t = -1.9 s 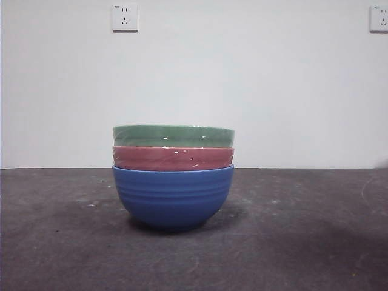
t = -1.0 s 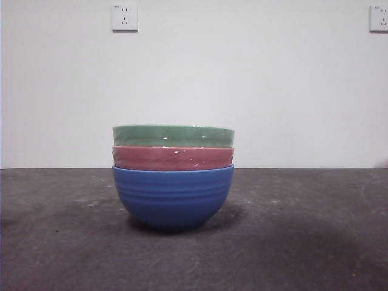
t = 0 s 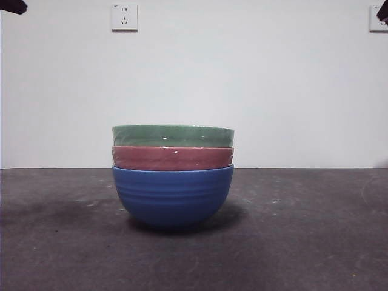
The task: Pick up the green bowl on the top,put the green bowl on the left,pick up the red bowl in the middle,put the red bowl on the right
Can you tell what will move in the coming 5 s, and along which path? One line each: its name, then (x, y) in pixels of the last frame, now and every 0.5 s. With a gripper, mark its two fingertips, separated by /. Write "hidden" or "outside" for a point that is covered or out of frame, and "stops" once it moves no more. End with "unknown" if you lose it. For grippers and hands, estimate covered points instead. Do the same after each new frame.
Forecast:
green bowl: (173, 159) (173, 159) (173, 159) (171, 153) (161, 129) (66, 55) (43, 156) (41, 196) stops
left gripper: (25, 10)/(42, 0) (89, 59)/(110, 24) (162, 122)/(177, 118) (170, 136)/(178, 139) (170, 112)/(178, 114) (84, 34)/(91, 37) (62, 139)/(71, 143) (55, 193)/(60, 200) (61, 49)/(89, 44) outside outside
right gripper: (378, 17)/(387, 32) (367, 21)/(387, 35) (366, 26)/(386, 40) (366, 26)/(386, 40) (366, 27)/(386, 41) (366, 27)/(386, 41) (366, 28)/(386, 42) (365, 28)/(386, 42) (293, 22)/(319, 47) (154, 87)/(182, 101) (136, 160)/(149, 158)

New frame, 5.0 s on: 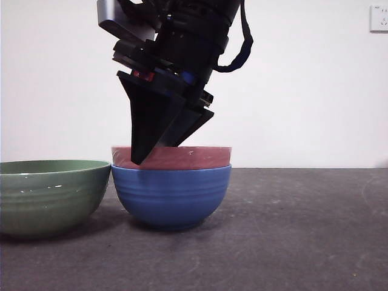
red bowl: (172, 178) (180, 169) (276, 81) (292, 159) (298, 194) stops
right gripper: (136, 163)/(147, 160) (144, 149)/(154, 146) (241, 69)/(248, 65) (250, 146)/(257, 141) (245, 177)/(263, 170) outside outside outside outside outside outside

